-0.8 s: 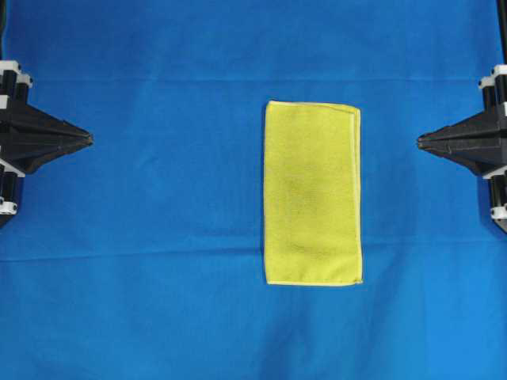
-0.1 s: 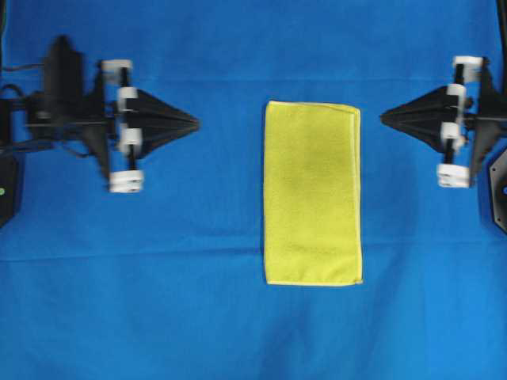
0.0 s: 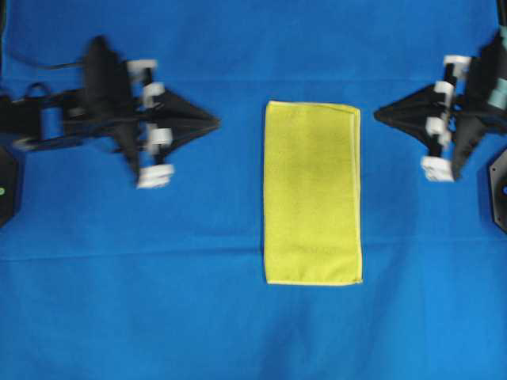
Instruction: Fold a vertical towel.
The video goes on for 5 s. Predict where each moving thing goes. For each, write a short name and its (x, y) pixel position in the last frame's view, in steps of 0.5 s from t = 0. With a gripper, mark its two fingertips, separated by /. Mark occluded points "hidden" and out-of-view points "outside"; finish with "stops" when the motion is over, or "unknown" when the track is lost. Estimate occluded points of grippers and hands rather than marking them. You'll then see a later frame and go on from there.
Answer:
yellow towel: (312, 193) (312, 193) (313, 192) (314, 190) (312, 170) (313, 167) (314, 180) (314, 192) (314, 202) (314, 207) (314, 207)
left gripper: (219, 121)/(219, 126) (261, 102)/(271, 130) (274, 96)/(286, 125) (281, 108)/(284, 117) (284, 91)/(284, 96) (286, 96)/(286, 100) (284, 121)/(284, 125) (284, 157)/(284, 162) (285, 195)/(285, 200) (284, 211)/(284, 229) (273, 212)/(273, 238)
right gripper: (374, 113)/(374, 117) (359, 99)/(350, 118) (352, 100)/(344, 117) (347, 107)/(344, 113) (348, 92)/(347, 96) (349, 80)/(348, 84) (361, 110)/(361, 114) (361, 147)/(361, 151) (357, 182)/(357, 188) (356, 209)/(356, 220) (353, 222)/(353, 245)

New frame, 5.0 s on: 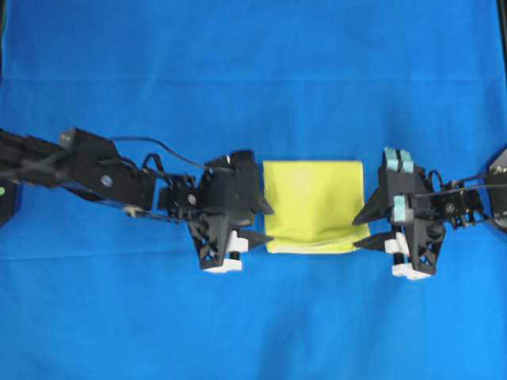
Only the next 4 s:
left gripper: (273, 212)/(273, 238) (257, 182)/(257, 212) (181, 143)/(180, 177) (114, 129)/(112, 163) (62, 132)/(60, 164) stops
right gripper: (353, 222)/(353, 245) (366, 199)/(369, 224) (424, 154)/(425, 180) (450, 134)/(450, 159) stops

